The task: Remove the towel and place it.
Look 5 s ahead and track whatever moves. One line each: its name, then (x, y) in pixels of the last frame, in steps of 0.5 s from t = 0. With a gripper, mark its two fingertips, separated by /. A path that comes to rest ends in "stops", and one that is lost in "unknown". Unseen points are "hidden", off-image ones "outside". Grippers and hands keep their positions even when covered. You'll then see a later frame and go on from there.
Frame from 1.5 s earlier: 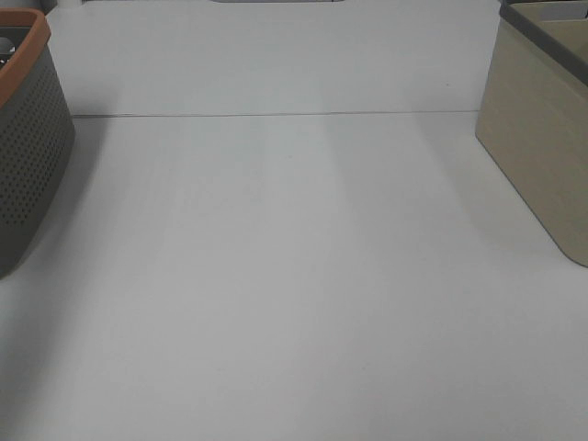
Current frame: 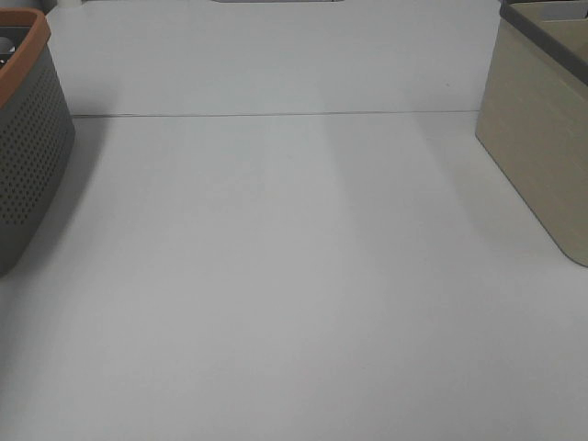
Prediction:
dark grey towel: hidden hidden hidden hidden hidden hidden (2, 46) (63, 71) (133, 99) (181, 115) (205, 118)
right gripper: outside outside outside outside outside outside outside outside outside (506, 182)/(511, 151) (373, 202)/(385, 169)

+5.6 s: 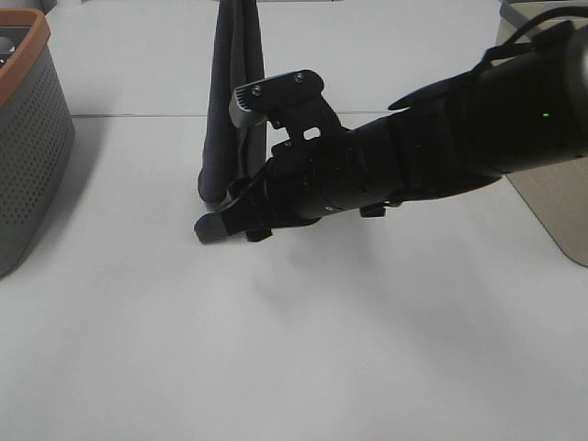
dark grey towel: (234, 121) (234, 121) (237, 121) (242, 121) (238, 122) (234, 119) (248, 104) (284, 86) (321, 68) (332, 58) (310, 56)
right gripper: (213, 225)/(233, 189) (188, 206)/(217, 178) (191, 198)/(223, 174) (198, 191)/(231, 172) (193, 177)/(227, 167) (210, 154)/(234, 145) (276, 88)/(280, 82) (334, 72)/(338, 69) (391, 56)/(396, 56) (417, 43)/(422, 46) (395, 41)/(401, 46)

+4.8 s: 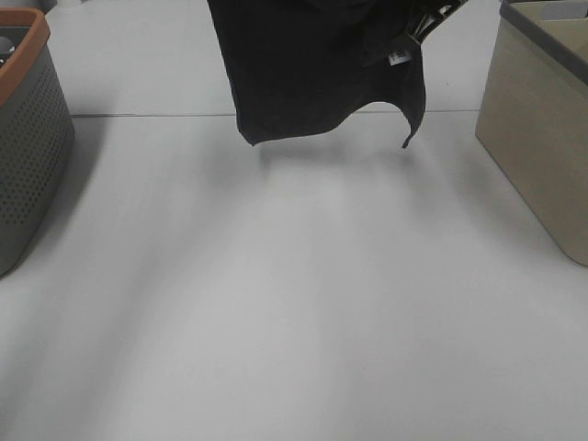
dark grey towel: (317, 61) (300, 49) (272, 119) (274, 161) (278, 181) (275, 188) (267, 192) (262, 195) stops
left gripper: outside outside (177, 74)/(174, 67) (174, 131)/(170, 125) (191, 150)/(187, 144) (175, 111)/(171, 104) (157, 166)/(155, 159) (119, 193)/(117, 184) (164, 112)/(147, 95) outside outside
right gripper: (408, 35)/(413, 40) (376, 50)/(382, 55) (380, 175)/(385, 178) (384, 206)/(391, 209) (379, 211)/(389, 218) (400, 189)/(426, 224) (401, 166)/(427, 205) (398, 163)/(422, 200) (395, 160)/(412, 192) outside outside

